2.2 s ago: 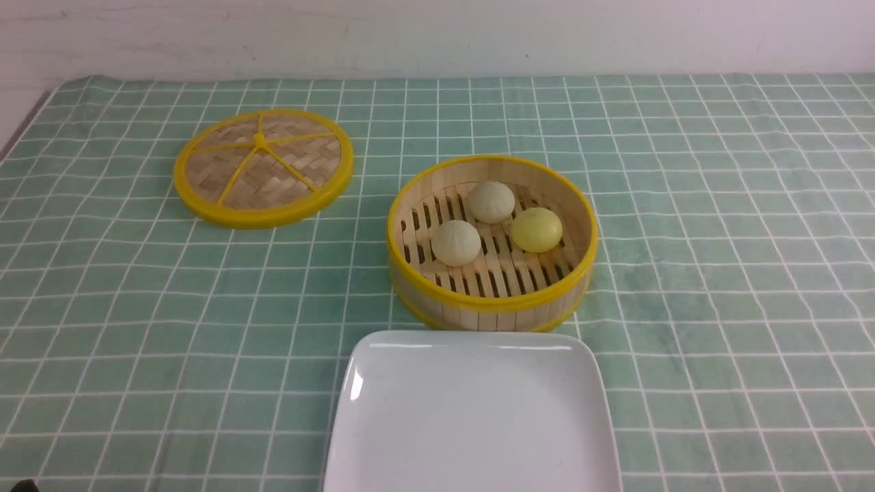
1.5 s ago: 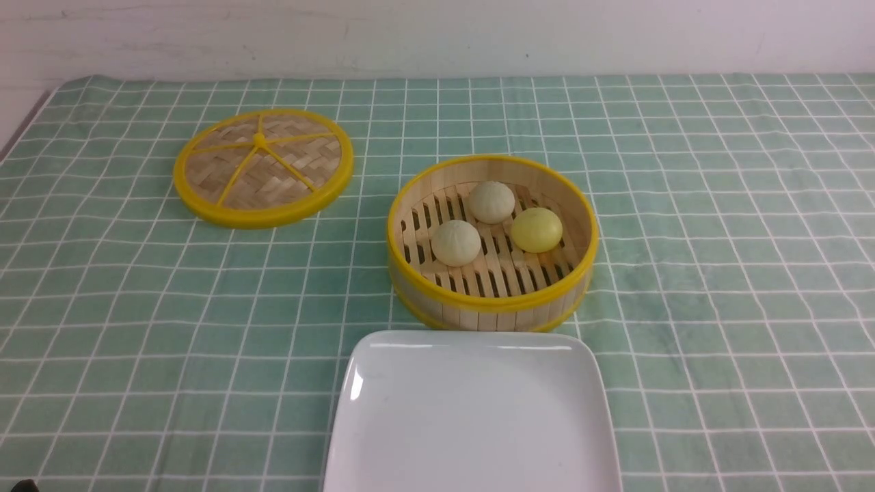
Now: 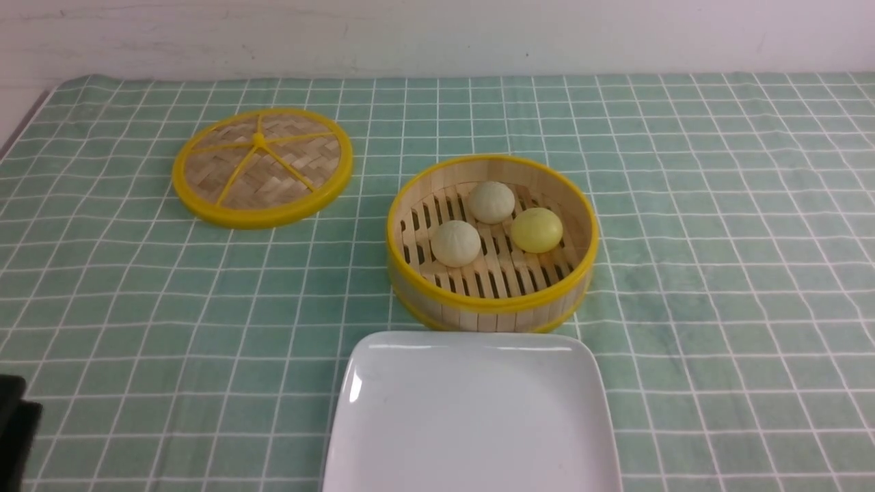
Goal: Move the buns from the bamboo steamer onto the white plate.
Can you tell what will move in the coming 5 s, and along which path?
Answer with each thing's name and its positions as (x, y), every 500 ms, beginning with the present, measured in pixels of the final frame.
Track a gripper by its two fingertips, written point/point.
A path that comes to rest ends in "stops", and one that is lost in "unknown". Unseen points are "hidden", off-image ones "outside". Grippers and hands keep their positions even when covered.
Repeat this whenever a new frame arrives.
yellow bun: (536, 230) (536, 230) (536, 230) (537, 230) (540, 231) (607, 271) (579, 325) (551, 380) (522, 435) stops
robot's left gripper: (30, 411)/(14, 387) outside (260, 459)/(261, 459) (242, 466)/(244, 465) (235, 454)/(240, 452) (227, 462)/(234, 460) (226, 461)/(234, 459) (224, 461)/(234, 457) (257, 264)/(257, 264) (435, 233)/(451, 232) (435, 231)/(469, 236)
robot's right gripper: outside outside (607, 347)/(609, 347) (531, 229)/(560, 220) (530, 228)/(546, 220) (598, 255)/(602, 253) (493, 426)/(522, 410) (686, 275)/(727, 248) outside outside outside

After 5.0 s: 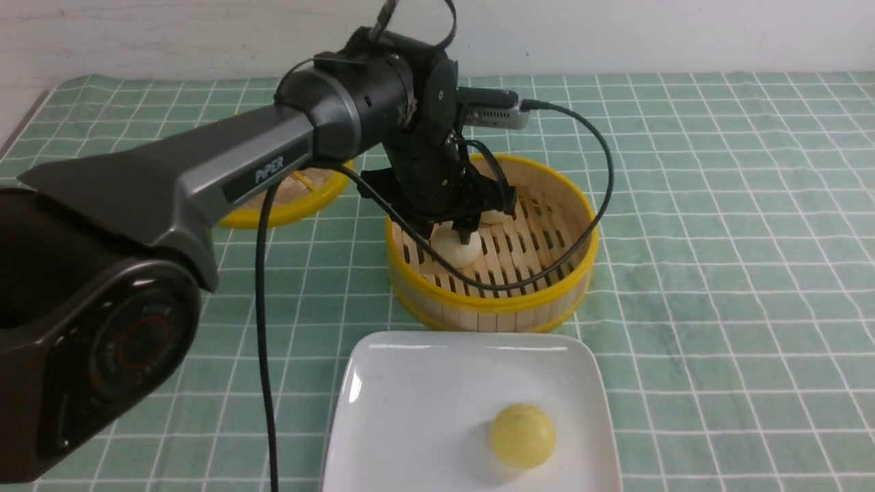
white bun: (455, 242) (423, 225) (374, 229) (405, 392) (399, 404) (398, 406) (398, 406) (398, 406) (398, 406) (398, 406) hidden
white bun: (491, 201) (491, 201) (491, 201) (491, 201) (491, 201) (492, 202) (493, 204) (484, 219) (439, 288) (393, 357) hidden
robot's left gripper: (435, 231)/(469, 236) (433, 196)/(436, 196) (376, 261)/(380, 262) (392, 388)/(420, 391) (430, 245)/(448, 246) (503, 180)/(509, 181) (471, 197)/(508, 203) (486, 214)/(496, 215) (481, 73)/(484, 73) (411, 252)/(415, 252) outside

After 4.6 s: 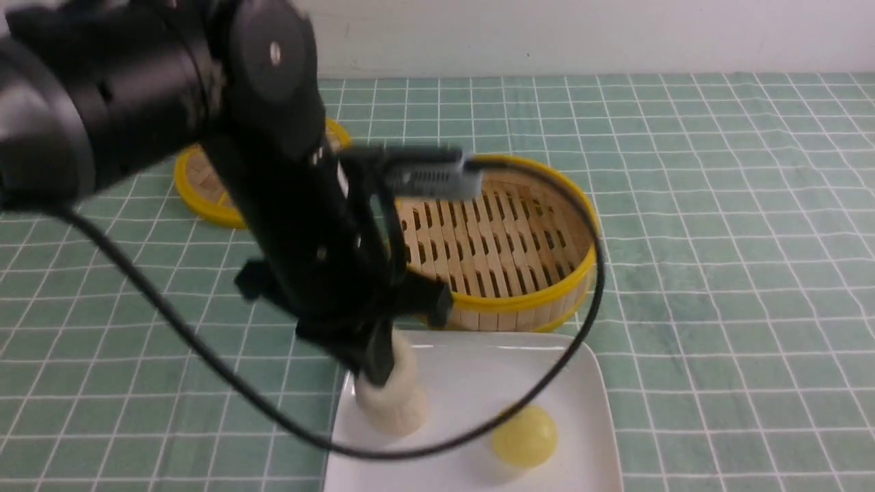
white bun: (384, 370) hidden hidden hidden hidden (429, 491) stops
robot's left gripper: (379, 360)/(383, 360) outside (411, 479)/(451, 489) (404, 460)/(454, 472) (412, 457)/(419, 459) (409, 453)/(409, 453) (410, 450)/(411, 451) (404, 436)/(405, 436) (415, 411)/(417, 412) (304, 339)/(307, 341) (162, 401)/(167, 402)

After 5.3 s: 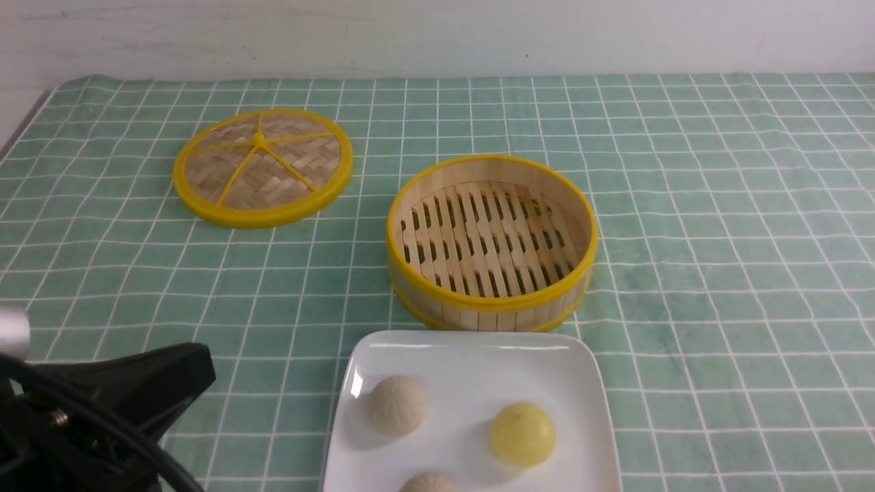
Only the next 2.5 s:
robot's left gripper: (198, 360)/(203, 361) (197, 374)/(204, 376) (103, 440)/(112, 441) (45, 491)/(57, 491) stops

